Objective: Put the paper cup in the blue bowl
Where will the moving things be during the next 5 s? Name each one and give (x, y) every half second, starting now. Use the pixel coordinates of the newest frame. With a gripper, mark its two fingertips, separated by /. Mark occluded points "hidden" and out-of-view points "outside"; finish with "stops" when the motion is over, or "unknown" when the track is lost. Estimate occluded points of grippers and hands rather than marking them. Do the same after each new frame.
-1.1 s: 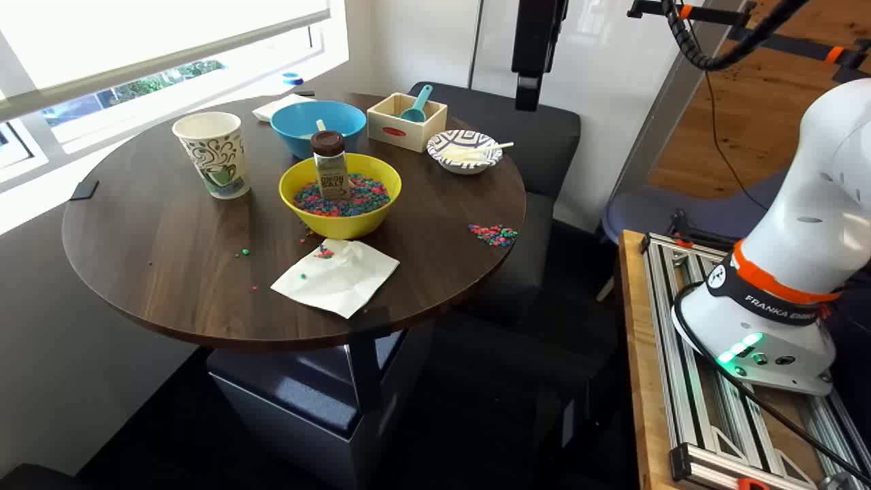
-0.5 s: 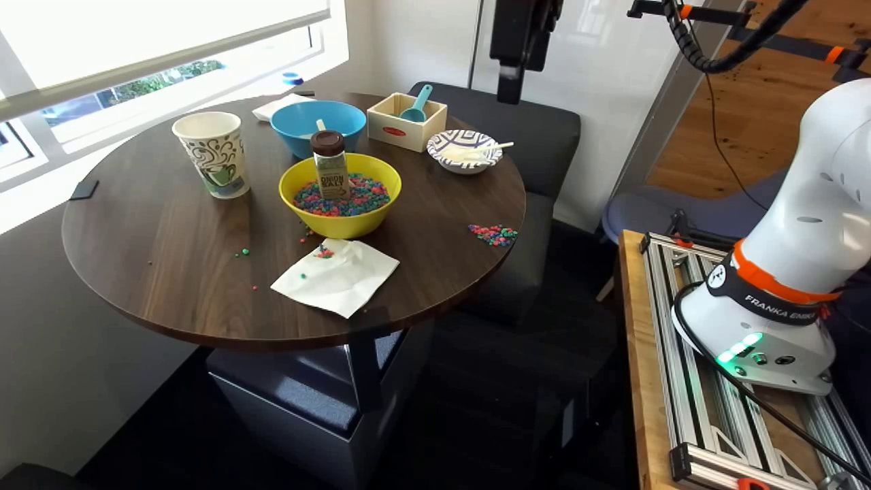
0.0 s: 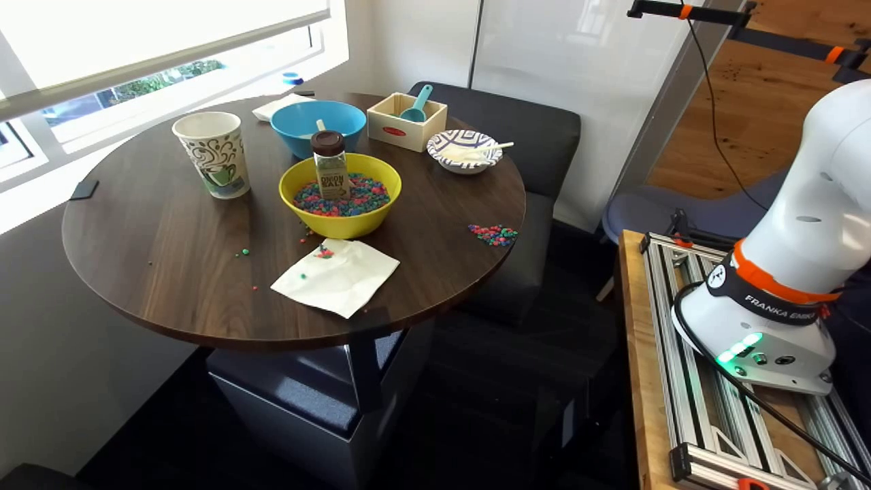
patterned paper cup: (214, 155) (214, 155) (214, 155) (214, 155) (214, 155) (210, 154) (206, 152) (203, 147) (233, 83) (262, 26) (291, 64)
gripper: outside outside outside (301, 58)/(228, 54) (284, 92)/(214, 88) (263, 111)/(195, 100) (260, 141)/(222, 137) (231, 135)/(229, 135) (218, 37)/(216, 36) (286, 11)/(285, 10) (323, 65)/(322, 64)

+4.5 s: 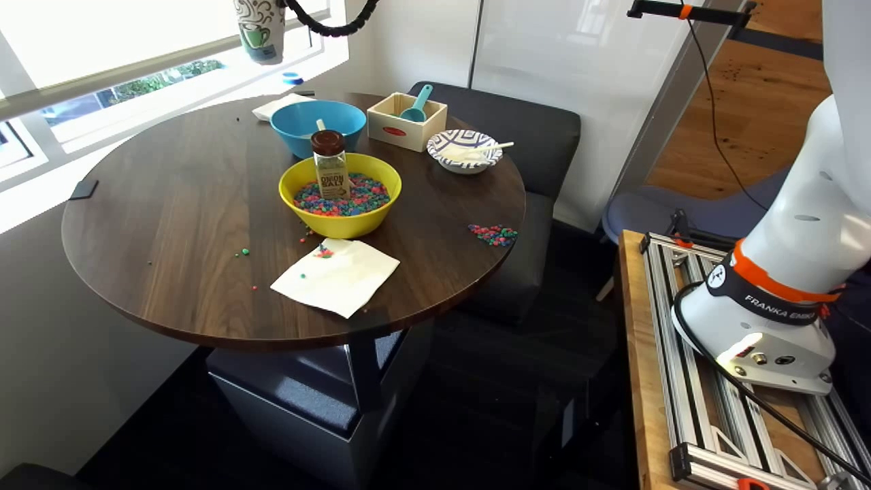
patterned paper cup: (260, 23) (289, 61) (314, 95) (310, 100) (305, 93) (316, 105) (319, 109) (321, 114) (317, 111) (314, 113) (328, 119)
gripper: (283, 8)/(281, 7) (321, 62)/(320, 62) (333, 86)/(332, 86) (331, 92)/(330, 92) (324, 81)/(322, 81) (337, 94)/(336, 93) (339, 100)/(338, 99) (343, 117)/(342, 117) (356, 130)/(336, 123) (353, 120)/(322, 108) (339, 112)/(333, 109)

